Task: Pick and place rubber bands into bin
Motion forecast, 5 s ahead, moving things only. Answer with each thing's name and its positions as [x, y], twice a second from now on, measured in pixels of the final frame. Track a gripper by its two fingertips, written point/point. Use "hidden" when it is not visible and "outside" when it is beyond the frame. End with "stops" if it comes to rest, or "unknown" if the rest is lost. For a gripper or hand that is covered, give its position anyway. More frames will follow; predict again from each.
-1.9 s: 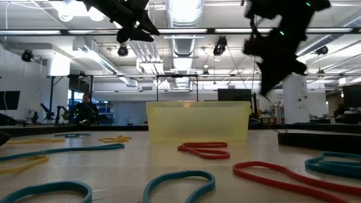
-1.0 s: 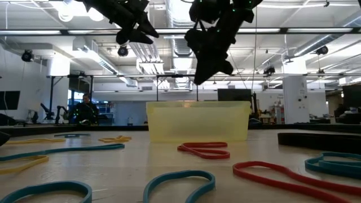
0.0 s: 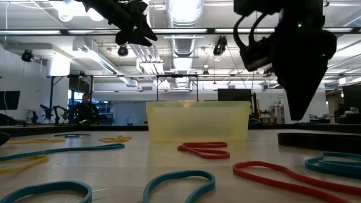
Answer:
wide black rubber band: [323, 143] [324, 142] [304, 131] [224, 88] [206, 93] [191, 113] [185, 129] [195, 134] [199, 135] stops
teal rubber band: [72, 135] [72, 135] [72, 135] [72, 135] [72, 135] [72, 135] [72, 135] [72, 135] [73, 135] [77, 135] [102, 120]
robot's left gripper: [151, 45]/[155, 40] [151, 45]/[155, 40] [152, 44]/[156, 39] [152, 44]/[156, 39] [142, 57]/[145, 53] [120, 79]/[123, 77] [90, 99]/[96, 97] [68, 113]/[75, 113] [73, 136]/[80, 137] [84, 144]/[85, 144] [131, 114]/[131, 114]
robot's right gripper: [301, 120]/[299, 120] [322, 149]/[320, 146] [293, 120]/[293, 120] [217, 68]/[217, 68] [182, 72]/[182, 72] [197, 98]/[197, 98] [215, 96]/[216, 95] [242, 97]/[244, 96] [244, 100]/[246, 98] stops

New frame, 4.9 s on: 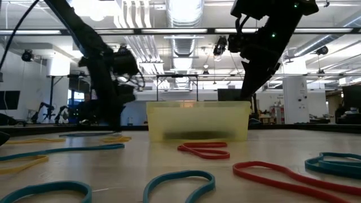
teal rubber band: [89, 134] [152, 63] [183, 62] [162, 118] [158, 130] [158, 130] [158, 125] [157, 104] hidden hidden hidden
robot's left gripper: [117, 129]/[117, 129] [155, 50]/[155, 50] [185, 40]/[185, 40] [145, 73]/[147, 73] [143, 105]/[144, 107] [149, 111]/[150, 111] [154, 116]/[154, 117] [163, 78]/[163, 78] [182, 81]/[183, 80] [148, 72]/[147, 68] [128, 110]/[119, 109]
robot's right gripper: [243, 99]/[246, 98] [264, 106]/[267, 103] [267, 105]/[269, 101] [268, 104]/[269, 99] [269, 105]/[271, 101] [269, 105]/[272, 101] [269, 105]/[272, 101] [268, 104]/[271, 100] [269, 104]/[271, 99] [273, 105]/[270, 98] [275, 101]/[271, 95]

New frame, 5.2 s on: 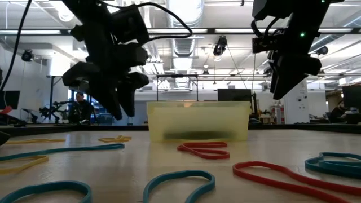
yellow rubber band: [116, 139] [116, 139] [113, 139] [139, 77] [175, 81] hidden hidden hidden hidden hidden hidden
robot's left gripper: [131, 114]/[121, 115] [130, 136]/[119, 138] [107, 160]/[106, 160] [138, 71]/[138, 71] [184, 68]/[184, 68] [199, 57]/[199, 57] [197, 76]/[198, 76] [107, 87]/[103, 85] [55, 116]/[48, 113] [44, 129]/[38, 126] [37, 148]/[30, 150]
robot's right gripper: [276, 100]/[273, 94] [278, 100]/[275, 94] [279, 99]/[277, 94] [278, 100]/[276, 95] [275, 99]/[275, 94] [275, 99]/[276, 95] [273, 99]/[274, 94] [271, 98]/[271, 94] [268, 97]/[269, 93] [265, 96]/[266, 92] [265, 97]/[266, 93]

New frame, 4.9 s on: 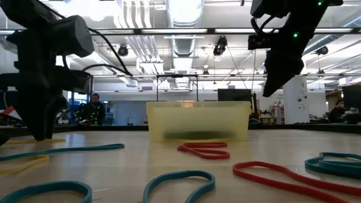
yellow rubber band: [34, 141] [43, 140] [91, 127] [149, 111] [196, 99] hidden hidden hidden hidden hidden hidden
black rubber band: [3, 138] [3, 138] [3, 138] [3, 138] [3, 138] [3, 138] [3, 138] [3, 139] [3, 142] [40, 129] [118, 89]
robot's left gripper: [37, 146]/[29, 147] [49, 152]/[49, 153] [111, 106]/[111, 106] [177, 41]/[177, 41] [193, 90]/[193, 89] [139, 67]/[134, 61] [21, 85]/outside outside outside [23, 146]/[22, 146] [123, 73]/[123, 73]

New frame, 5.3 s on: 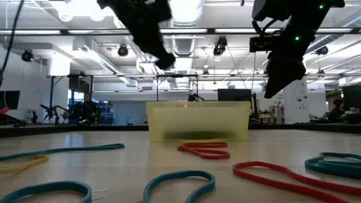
long teal rubber band: [62, 151] [62, 151] [62, 151] [62, 151] [62, 151] [62, 151] [66, 151] [96, 132] [164, 67] [192, 74] hidden
robot's left gripper: [168, 59]/[168, 59] [158, 87]/[156, 82] [97, 87]/[83, 75] [93, 129]/[86, 124] [73, 140]/[62, 140] [70, 161]/[62, 167] [68, 188]/[67, 189] [115, 122]/[115, 122] [167, 34]/[167, 34] [190, 61]/[190, 61] [182, 73]/[185, 69]
robot's right gripper: [267, 98]/[267, 93] [268, 99]/[269, 94] [268, 100]/[269, 95] [263, 98]/[264, 94] [265, 101]/[266, 96] [263, 99]/[266, 96] [267, 96]/[271, 95] [273, 92]/[278, 94] [280, 77]/[285, 86] [288, 67]/[295, 81] [283, 69]/[288, 81]

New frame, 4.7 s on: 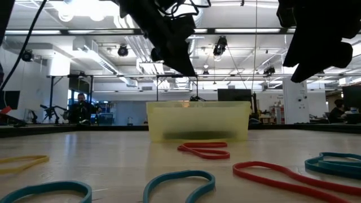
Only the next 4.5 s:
yellow rubber band: [23, 164] [23, 164] [23, 164] [19, 164] [33, 158] [81, 145] [158, 79] hidden hidden hidden
robot's left gripper: [190, 74]/[192, 73] [143, 73]/[136, 67] [24, 23]/outside outside outside [45, 163]/[45, 163] [176, 47]/[176, 47] [187, 78]/[187, 78] [184, 75]/[183, 72] [147, 48]/[147, 39]
robot's right gripper: [288, 68]/[294, 82] [278, 72]/[282, 82] [271, 72]/[274, 81] [271, 73]/[274, 81] [270, 72]/[275, 82] [271, 73]/[275, 82] [269, 75]/[274, 84] [267, 76]/[273, 84] [264, 73]/[266, 81] [236, 94]/[226, 102]

